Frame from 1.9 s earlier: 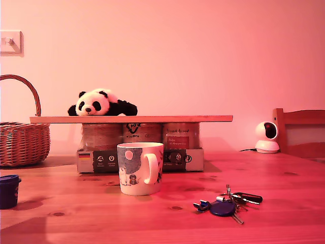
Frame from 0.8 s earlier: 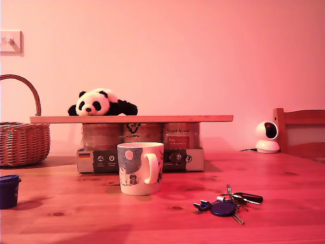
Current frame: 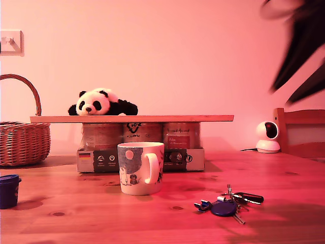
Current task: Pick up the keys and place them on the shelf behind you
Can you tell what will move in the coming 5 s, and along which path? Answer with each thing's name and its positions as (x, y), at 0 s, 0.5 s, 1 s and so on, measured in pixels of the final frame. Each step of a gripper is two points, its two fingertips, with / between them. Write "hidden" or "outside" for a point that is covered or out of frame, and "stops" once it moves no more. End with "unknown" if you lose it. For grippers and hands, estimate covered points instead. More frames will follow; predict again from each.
bunch of keys with blue fob: (228, 204) (228, 204) (228, 204) (228, 204) (228, 204) (228, 204) (225, 204) (224, 207) (227, 201) (227, 180) (219, 134)
black robot gripper: (271, 91)/(287, 104) (239, 93)/(263, 107) (224, 131)/(255, 144) (216, 169)/(248, 179) (213, 186)/(244, 194) (215, 193)/(242, 199) (217, 198)/(235, 202) (223, 199)/(230, 200) (232, 187)/(236, 187) (233, 153)/(238, 153) (220, 105)/(223, 105)

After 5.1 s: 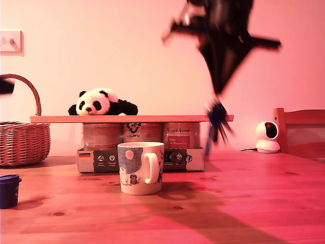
bunch of keys with blue fob: (217, 124) (204, 78) (193, 60) (190, 61) (181, 87) (180, 102) (183, 111) stops
black robot gripper: (216, 95)/(219, 95) (201, 52)/(205, 53) (191, 40)/(193, 41) (188, 46)/(190, 47) (180, 73)/(182, 74) (180, 85)/(185, 86) (182, 82)/(192, 83) (184, 59)/(189, 59) (188, 53)/(190, 54) (190, 33)/(192, 34) (191, 18)/(193, 18)

